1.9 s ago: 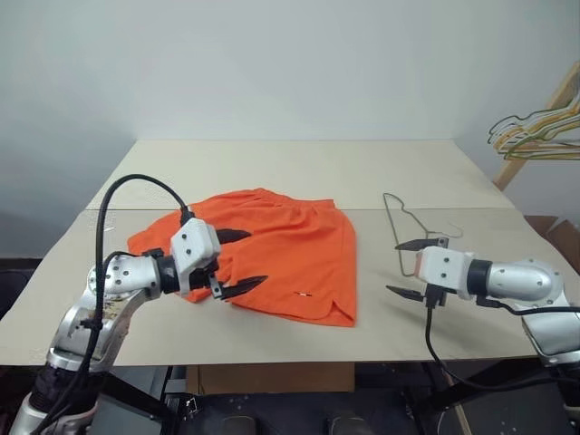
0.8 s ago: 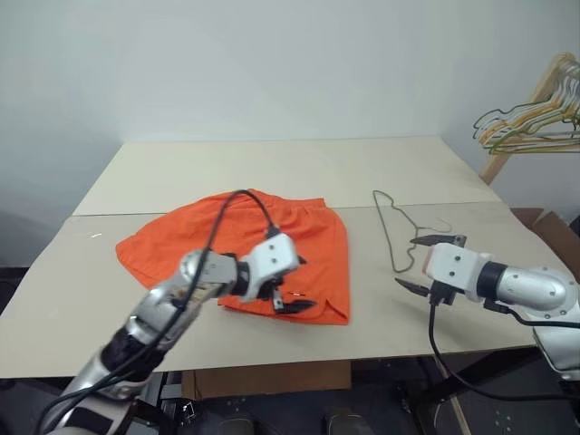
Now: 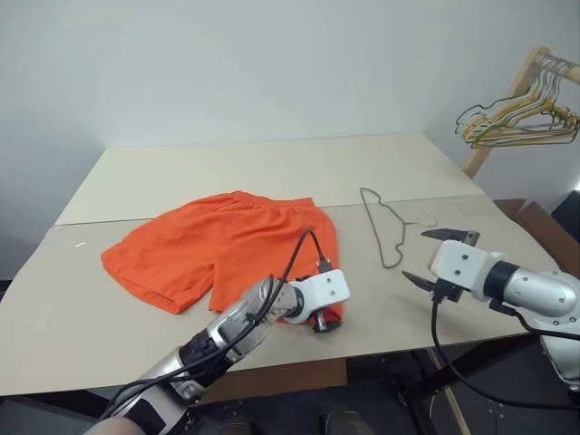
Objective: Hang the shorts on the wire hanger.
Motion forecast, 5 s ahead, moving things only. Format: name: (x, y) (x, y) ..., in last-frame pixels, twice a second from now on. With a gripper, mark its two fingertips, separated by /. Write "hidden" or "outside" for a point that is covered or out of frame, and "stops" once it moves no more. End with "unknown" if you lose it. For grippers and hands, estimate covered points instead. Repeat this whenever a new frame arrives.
orange shorts: (234, 256) (230, 256) (215, 258) (210, 265) (209, 267) (210, 266) (228, 261) (247, 267) (247, 276) (243, 291) (241, 300)
green wire hanger: (389, 227) (385, 226) (381, 225) (388, 227) (391, 227) (393, 228) (392, 227) (390, 227) (394, 228) (401, 231) (400, 231)
left gripper: (333, 291)/(342, 324) (330, 303)/(333, 308) (273, 307)/(275, 314) (243, 323)/(246, 330) (230, 331)/(232, 339) (226, 326)/(228, 333) (239, 303)/(240, 310) (216, 302)/(218, 309) (185, 310)/(186, 317) (186, 304)/(179, 335) (209, 280)/(199, 339)
right gripper: (420, 234)/(401, 271) (423, 227)/(404, 265) (383, 228)/(372, 264) (339, 234)/(336, 268) (314, 237)/(320, 266) (312, 243)/(316, 256) (336, 243)/(337, 247) (356, 274)/(357, 279) (337, 319)/(338, 324) (327, 323)/(337, 350) (348, 275)/(351, 315)

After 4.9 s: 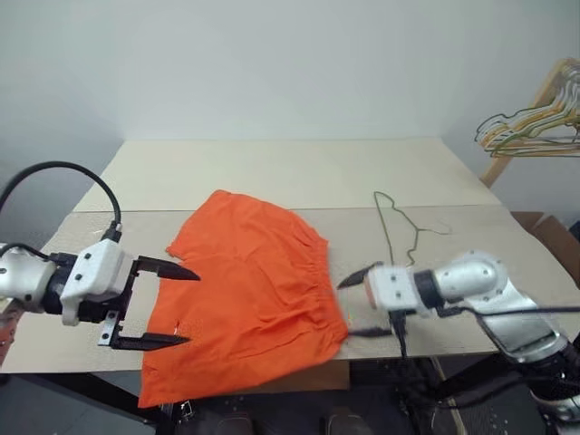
orange shorts: (242, 300) (237, 302) (224, 311) (225, 311) (226, 312) (229, 311) stops
green wire hanger: (401, 231) (396, 228) (378, 223) (379, 224) (373, 223) (351, 177) (310, 156) (291, 154) (278, 154) (256, 145) (248, 140)
left gripper: (201, 279)/(190, 340) (242, 284)/(233, 338) (253, 284)/(246, 337) (256, 287)/(250, 341) (263, 269)/(265, 321) (269, 204)/(293, 223) (279, 160)/(295, 162) (284, 150)/(291, 150) (275, 154)/(278, 156) (247, 156)/(251, 160) (232, 159)/(235, 164)
right gripper: (337, 287)/(347, 334) (391, 227)/(367, 241) (388, 239)/(367, 251) (380, 245)/(372, 250) (377, 246)/(373, 248) (360, 220)/(356, 222) (331, 216)/(328, 219) (318, 221)/(315, 225) (330, 221)/(314, 241) (327, 239)/(318, 265) (307, 258)/(314, 279)

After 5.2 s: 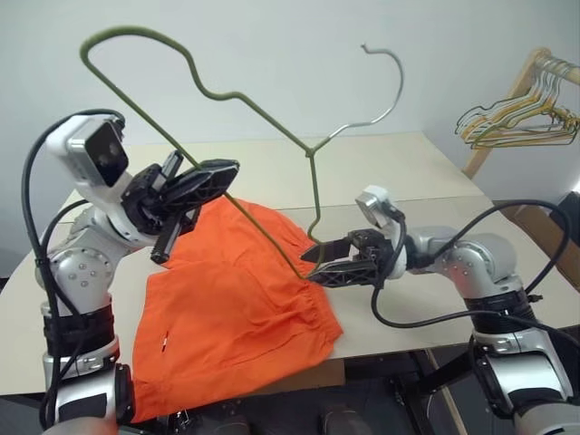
orange shorts: (233, 309) (233, 309) (233, 309) (235, 306) (231, 310) (233, 309) (235, 307) (237, 305) (239, 304) (244, 299) (249, 292)
green wire hanger: (254, 142) (255, 143) (273, 136) (355, 223) (398, 311) (383, 306) (373, 295) (362, 285) (347, 272) (344, 258) (337, 240)
left gripper: (236, 161)/(239, 166) (239, 157)/(243, 161) (264, 193)/(269, 213) (255, 273)/(261, 312) (258, 291)/(254, 339) (257, 293)/(255, 341) (257, 295)/(255, 342) (256, 297)/(256, 343) (259, 297)/(259, 343) (260, 296)/(261, 341) (261, 241)/(267, 287)
right gripper: (300, 257)/(306, 277) (296, 262)/(296, 269) (297, 251)/(296, 255) (373, 302)/(373, 306) (433, 371)/(433, 375) (417, 361)/(417, 365) (407, 349)/(408, 352) (397, 336)/(398, 340) (379, 320)/(380, 324) (367, 303)/(368, 308) (362, 285)/(363, 289)

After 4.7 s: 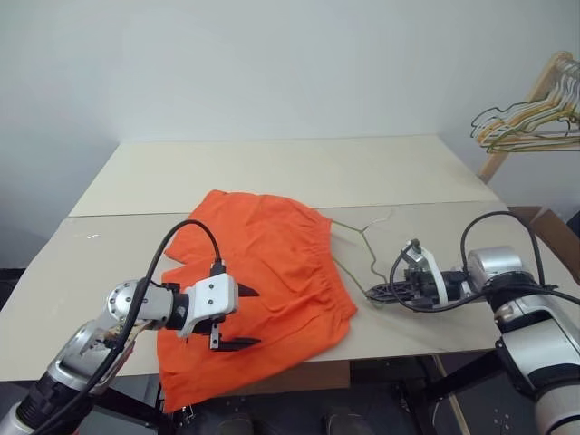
orange shorts: (250, 293) (249, 292) (245, 294) (239, 301) (235, 305) (233, 305) (226, 306) (219, 306) (221, 304) (236, 302) (257, 295)
green wire hanger: (345, 248) (331, 235) (315, 231) (298, 236) (287, 239) (284, 240) (278, 236) (275, 226) (271, 221) (264, 227) (272, 231)
left gripper: (260, 295)/(261, 341) (261, 206)/(271, 251) (254, 158)/(264, 199) (251, 197)/(254, 223) (248, 222)/(249, 235) (242, 223)/(245, 233) (234, 219)/(237, 229) (230, 214)/(233, 223) (226, 211)/(229, 221) (213, 215)/(218, 227) (222, 216)/(226, 227)
right gripper: (365, 292)/(366, 295) (360, 281)/(360, 285) (353, 275)/(354, 278) (344, 275)/(345, 279) (339, 275)/(339, 279) (339, 265)/(338, 277) (347, 260)/(341, 281) (343, 281)/(335, 293) (317, 293)/(314, 298) (337, 275)/(337, 279) (352, 255)/(352, 260)

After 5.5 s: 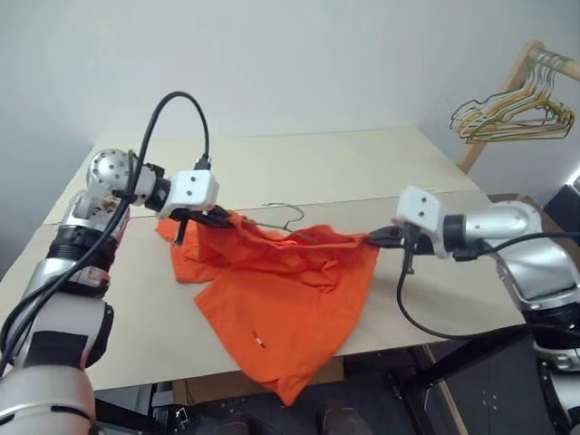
orange shorts: (279, 288) (290, 286) (292, 287) (293, 289) (295, 289) (346, 267) (409, 241) (473, 223) (512, 223) (512, 229) (508, 239)
green wire hanger: (281, 234) (295, 229) (298, 230) (300, 231) (301, 226) (380, 207) (477, 191) (535, 182) hidden hidden hidden
left gripper: (231, 217)/(234, 227) (251, 208)/(252, 217) (253, 210)/(254, 219) (252, 215)/(255, 225) (254, 214)/(256, 224) (259, 192)/(266, 217) (265, 174)/(278, 212) (273, 158)/(292, 203) (279, 155)/(302, 199) (279, 163)/(302, 207) (281, 167)/(303, 212)
right gripper: (366, 236)/(366, 241) (361, 233)/(362, 243) (355, 235)/(355, 252) (350, 236)/(349, 252) (351, 238)/(348, 250) (409, 224)/(407, 234) (480, 207)/(479, 216) (523, 197)/(522, 205) outside outside outside

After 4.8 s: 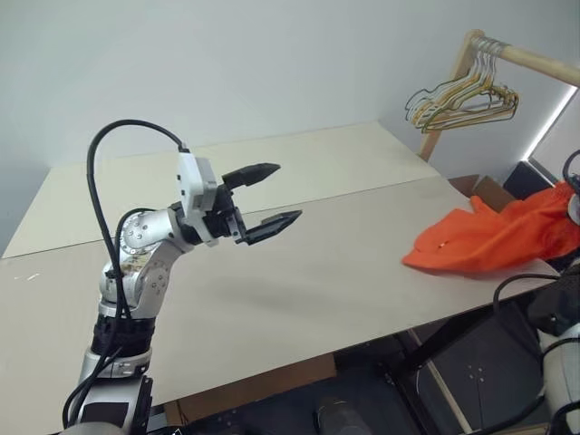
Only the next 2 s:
orange shorts: (511, 233) (504, 247) (499, 253) (504, 258) (513, 266)
left gripper: (281, 167)/(303, 211) (281, 167)/(303, 213) (280, 169)/(302, 214) (255, 184)/(278, 228) (235, 196)/(258, 237)
right gripper: outside outside outside (508, 94)/(468, 120) (420, 132)/(382, 167)

